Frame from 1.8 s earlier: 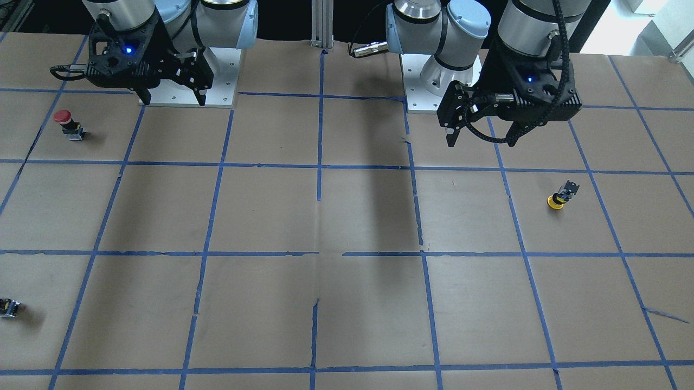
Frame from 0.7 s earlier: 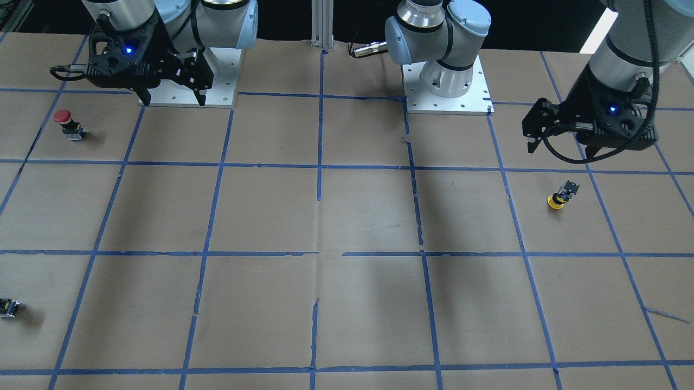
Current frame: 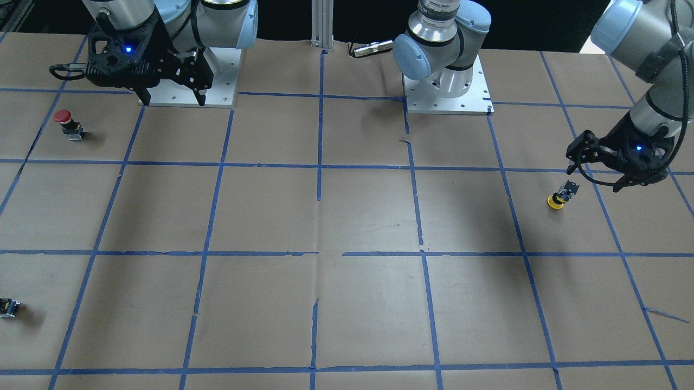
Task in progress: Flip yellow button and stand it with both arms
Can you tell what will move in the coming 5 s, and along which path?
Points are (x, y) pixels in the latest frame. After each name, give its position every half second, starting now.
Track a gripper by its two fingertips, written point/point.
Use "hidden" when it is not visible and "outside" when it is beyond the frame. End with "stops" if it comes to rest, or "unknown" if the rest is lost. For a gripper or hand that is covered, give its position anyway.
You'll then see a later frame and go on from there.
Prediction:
yellow push button: (562, 196) (562, 196) (562, 196) (562, 196) (562, 196) (562, 196) (562, 196) (559, 189) (537, 174) (479, 148) (424, 122)
robot's left gripper: (611, 188)/(569, 172) (599, 197)/(564, 177) (596, 205)/(563, 184) (588, 199)/(556, 180) (586, 197)/(556, 179) (580, 198)/(556, 183) (572, 196)/(561, 189) (574, 191)/(563, 184) (568, 179)/(557, 169) (532, 156)/(523, 145) (443, 122)/(437, 108)
robot's right gripper: (200, 101)/(149, 100) (200, 102)/(150, 101) (200, 102)/(150, 101) (200, 102)/(150, 101) (200, 102)/(150, 101) (200, 103)/(149, 102) (199, 103)/(148, 102) (196, 103)/(146, 102) (192, 107)/(143, 103) (190, 100)/(152, 95) (205, 111)/(195, 91)

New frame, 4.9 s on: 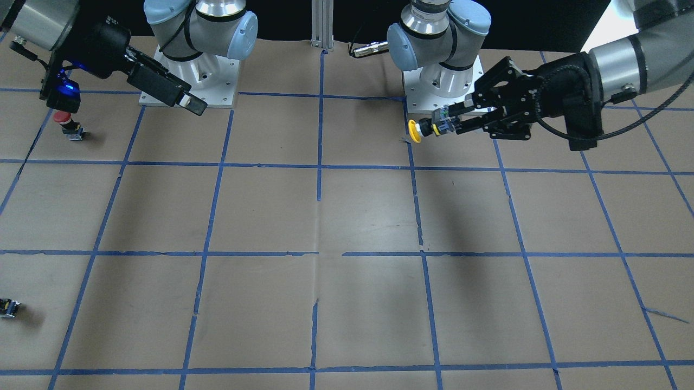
yellow push button: (430, 126) (387, 103) (344, 80) (310, 61) (303, 56) (298, 52) (298, 51) (298, 50) (297, 50) (296, 52) (243, 81)
robot's left gripper: (457, 129)/(450, 114) (402, 96)/(400, 80) (362, 83)/(361, 64) (330, 70)/(329, 49) (323, 65)/(323, 43) (322, 63)/(322, 41) (323, 63)/(322, 40) (323, 62)/(322, 39) (323, 60)/(322, 38) (332, 70)/(330, 12) (374, 85)/(369, 28)
robot's right gripper: (202, 107)/(188, 90) (212, 128)/(217, 95) (225, 116)/(237, 77) (253, 91)/(263, 52) (268, 79)/(275, 41) (270, 74)/(278, 35) (273, 73)/(281, 35) (278, 73)/(284, 42) (282, 67)/(286, 49) (276, 70)/(280, 52) (210, 100)/(221, 81)

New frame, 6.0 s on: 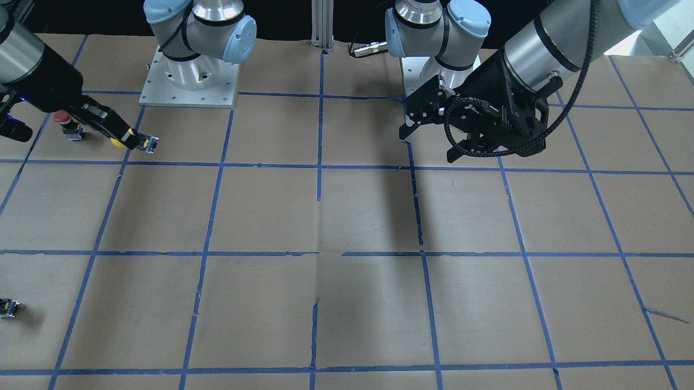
yellow push button: (134, 142) (100, 161) (66, 180) (32, 199) (35, 200) (39, 200) stops
robot's left gripper: (445, 158)/(402, 136) (467, 160)/(416, 153) (499, 155)/(446, 153) (494, 146)/(440, 143) (485, 138)/(429, 134) (484, 137)/(428, 133) (482, 137)/(427, 133) (482, 138)/(426, 133) (487, 138)/(431, 134) (509, 142)/(455, 141) (511, 141)/(457, 141)
robot's right gripper: (136, 142)/(123, 136) (76, 166)/(60, 164) (52, 185)/(35, 185) (35, 198)/(19, 200) (37, 198)/(21, 201) (42, 197)/(27, 199) (42, 196)/(23, 199) (37, 192)/(9, 195) (30, 163)/outside (70, 142)/(23, 136) (177, 104)/(128, 96)

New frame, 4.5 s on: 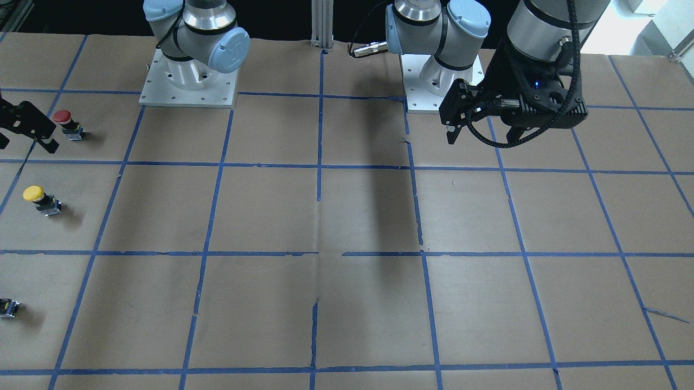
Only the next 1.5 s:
robot's right gripper: (71, 141)/(25, 135) (180, 104)/(130, 96) (199, 106)/(150, 100) (182, 109)/(133, 100)

